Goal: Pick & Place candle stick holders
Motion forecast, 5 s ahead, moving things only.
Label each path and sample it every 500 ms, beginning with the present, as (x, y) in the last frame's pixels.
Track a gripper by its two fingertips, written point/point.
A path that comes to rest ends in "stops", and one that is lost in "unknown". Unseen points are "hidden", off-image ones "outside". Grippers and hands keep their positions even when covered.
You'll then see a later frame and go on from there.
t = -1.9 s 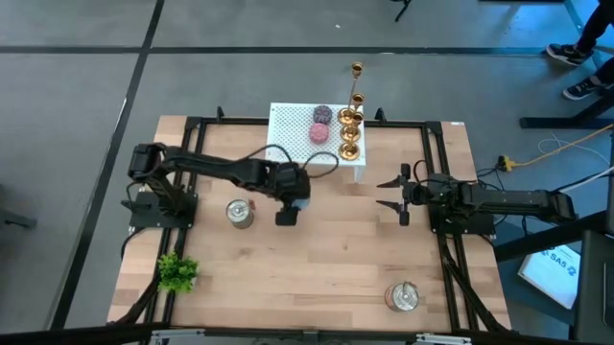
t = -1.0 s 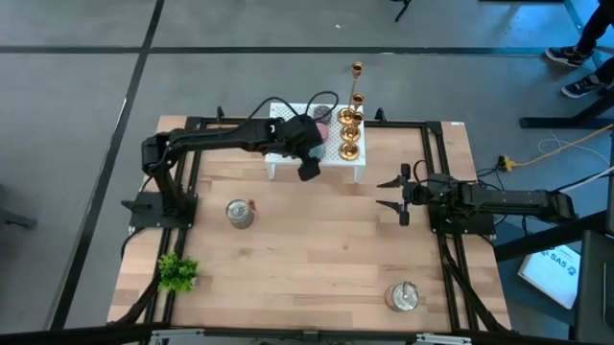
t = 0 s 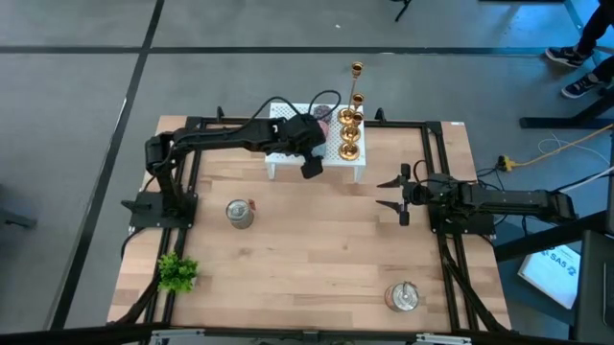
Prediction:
robot's left gripper: (316, 139)/(323, 158) (320, 137)/(325, 159) (301, 140)/(306, 154) (307, 145)/(308, 149) (308, 129)/(308, 129) (301, 127)/(301, 127) (285, 139)/(285, 139) (270, 165)/(272, 167) (252, 172)/(261, 185) (235, 175)/(250, 190) (239, 174)/(253, 190)

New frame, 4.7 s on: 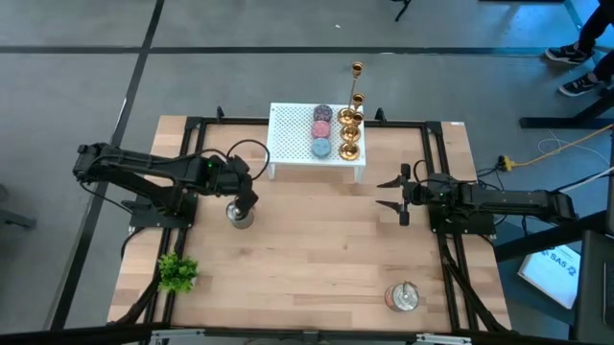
robot's left gripper: (236, 175)/(251, 190) (239, 181)/(253, 197) (233, 191)/(246, 210) (230, 200)/(243, 218) (237, 199)/(247, 217) (238, 204)/(248, 222) (241, 209)/(249, 229) (240, 211)/(247, 231) (240, 211)/(248, 230) (243, 206)/(251, 224) (248, 206)/(256, 225)

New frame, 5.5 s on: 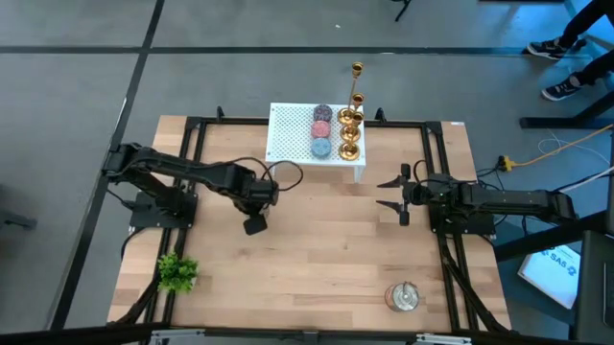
glass jar candle with red tag: (256, 206) (269, 175) (282, 136) (288, 110) stops
robot's left gripper: (253, 200)/(259, 220) (264, 170)/(271, 190) (276, 132)/(283, 152) (282, 107)/(291, 125) (285, 111)/(294, 128) (285, 109)/(295, 127) (271, 103)/(283, 123) (271, 110)/(282, 133) (301, 153)/(302, 181) (318, 187)/(317, 214) (318, 170)/(322, 197)

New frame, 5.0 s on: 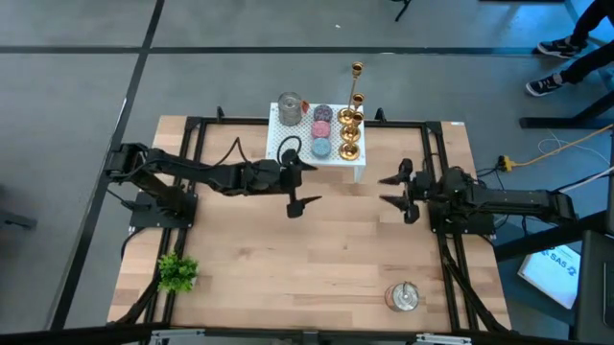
glass jar candle with red tag: (402, 297) (402, 297) (402, 297) (402, 297) (390, 296) (354, 292) (326, 288) (325, 288) (314, 283) (304, 276) (305, 274)
robot's left gripper: (318, 170)/(322, 197) (317, 167)/(321, 193) (317, 175)/(322, 200) (315, 202)/(318, 230) (303, 231)/(306, 257) (292, 253)/(293, 277) (286, 270)/(286, 293) (294, 270)/(291, 295) (294, 271)/(291, 297) (297, 264)/(295, 290) (306, 264)/(302, 289)
robot's right gripper: (379, 194)/(378, 180) (389, 218)/(385, 205) (416, 256)/(413, 242) (444, 283)/(442, 268) (421, 303)/(422, 288) (371, 287)/(372, 273) (335, 268)/(332, 254) (358, 301)/(352, 286) (337, 306)/(328, 292) (314, 281)/(305, 267) (316, 281)/(307, 268)

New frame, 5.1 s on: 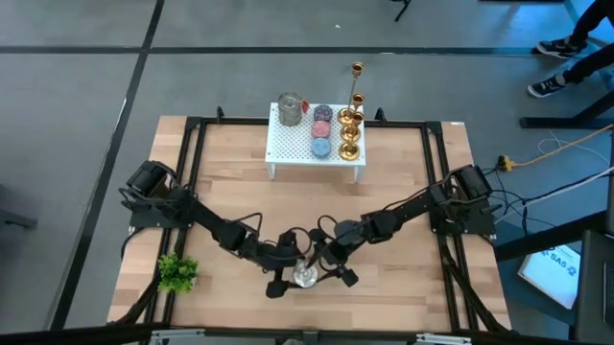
glass jar candle with red tag: (305, 274) (306, 273) (306, 273) (303, 257) (298, 231) (292, 204) (287, 178) (285, 152) (287, 133) (294, 139) (293, 139)
robot's left gripper: (307, 261)/(303, 287) (316, 262)/(308, 288) (315, 263)/(309, 286) (312, 255)/(307, 279) (305, 224)/(306, 248) (295, 191)/(299, 215) (286, 163)/(296, 184) (285, 141)/(297, 160) (284, 122)/(298, 138) (291, 127)/(305, 143) (290, 124)/(305, 143)
robot's right gripper: (316, 281)/(307, 268) (313, 275)/(304, 262) (323, 282)/(313, 269) (357, 270)/(346, 256) (372, 241)/(365, 226) (371, 219)/(368, 204) (374, 187)/(378, 174) (378, 203)/(379, 188) stops

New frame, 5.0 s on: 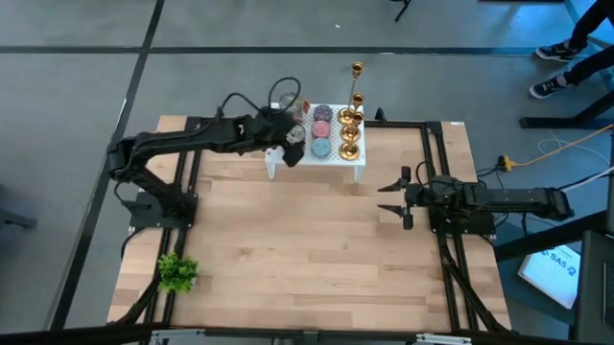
robot's left gripper: (290, 124)/(305, 143) (282, 114)/(297, 135) (261, 131)/(276, 154) (257, 153)/(267, 177) (258, 178)/(262, 201) (257, 180)/(259, 206) (251, 180)/(250, 205) stops

